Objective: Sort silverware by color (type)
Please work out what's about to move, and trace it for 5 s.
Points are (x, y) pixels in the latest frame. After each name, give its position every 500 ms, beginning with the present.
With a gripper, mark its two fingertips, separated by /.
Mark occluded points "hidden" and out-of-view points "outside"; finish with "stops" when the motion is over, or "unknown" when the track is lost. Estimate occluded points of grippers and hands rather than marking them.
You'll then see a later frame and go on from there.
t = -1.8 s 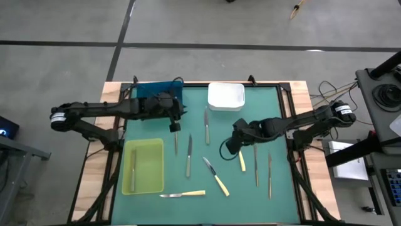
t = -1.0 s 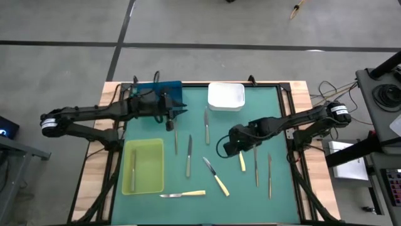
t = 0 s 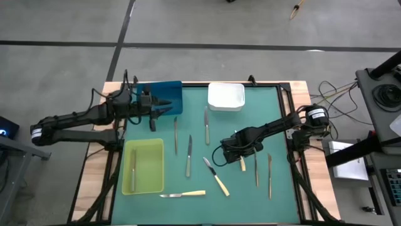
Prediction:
yellow-handled knife: (240, 151) (239, 151) (236, 146) (229, 136) (220, 122) (223, 105) (230, 94) (234, 92) (234, 91) (232, 90) (230, 91)
robot's right gripper: (238, 158)/(244, 156) (240, 157)/(241, 156) (237, 152)/(239, 151) (233, 143)/(234, 142) (223, 127)/(225, 126) (229, 106)/(230, 104) (237, 97)/(237, 96) (243, 96)/(243, 94) (243, 94)/(243, 93) (240, 93)/(241, 92) (238, 94)/(238, 93)

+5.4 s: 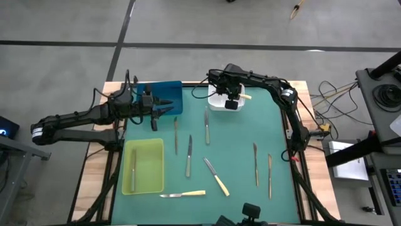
yellow-handled knife: (230, 93) (230, 93) (227, 100) stops
robot's left gripper: (173, 103)/(174, 106) (173, 103)/(174, 106) (173, 103)/(174, 106) (173, 103)/(174, 107) (177, 110)/(177, 112) (183, 119)/(184, 121) (178, 131)/(180, 132) (177, 135)/(179, 136) (177, 127)/(179, 128) (177, 130)/(180, 131) (175, 130)/(180, 133)
robot's right gripper: (237, 97)/(238, 95) (237, 97)/(237, 95) (236, 97)/(237, 93) (231, 97)/(232, 94) (224, 104)/(225, 101) (221, 116)/(222, 113) (222, 113)/(222, 110) (223, 112)/(223, 110) (227, 115)/(228, 112) stops

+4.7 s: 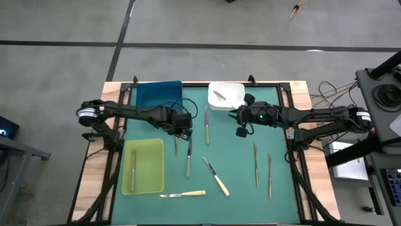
slim gold knife: (176, 136) (176, 136) (176, 136) (176, 136) (176, 136) (177, 135) (179, 135) (182, 138) (182, 136) (181, 126) (179, 117)
robot's left gripper: (177, 131)/(179, 132) (174, 129)/(181, 132) (174, 132)/(180, 135) (175, 131)/(180, 134) (175, 131)/(181, 134) (178, 133)/(182, 134) (184, 134)/(184, 134) (186, 134)/(186, 134) (187, 132)/(187, 132) (187, 128)/(187, 128) (185, 120)/(185, 120)

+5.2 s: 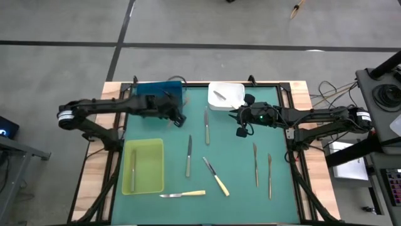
slim gold knife: (179, 112) (169, 102) (159, 92) (157, 91) (158, 92) (159, 92) stops
robot's left gripper: (178, 111)/(178, 111) (165, 91)/(165, 91) (162, 91)/(162, 91) (161, 90)/(161, 90) (162, 91)/(162, 91) (163, 93)/(163, 93) (164, 92)/(164, 92) (164, 92)/(164, 92) (164, 91)/(164, 91) (164, 89)/(164, 92) (166, 86)/(167, 90)

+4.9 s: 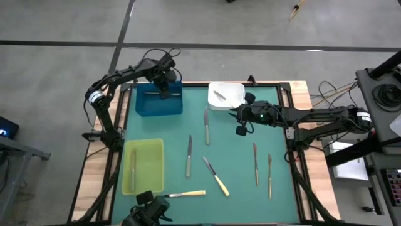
robot's left gripper: (165, 86)/(166, 90) (177, 93)/(178, 97) (182, 117)/(183, 122) (182, 131)/(183, 135) (183, 131)/(184, 136) (179, 134)/(180, 139) (179, 134)/(180, 139) (184, 133)/(185, 137) (182, 140)/(184, 143) (188, 149)/(190, 151) (186, 154)/(190, 157)
robot's right gripper: (229, 113)/(229, 110) (229, 112)/(230, 110) (226, 121)/(227, 119) (214, 130)/(216, 128) (209, 130)/(210, 128) (206, 132)/(208, 131) (208, 129)/(209, 128) (215, 126)/(217, 124) (226, 115)/(227, 114) (236, 107)/(238, 105) (244, 104)/(246, 103)

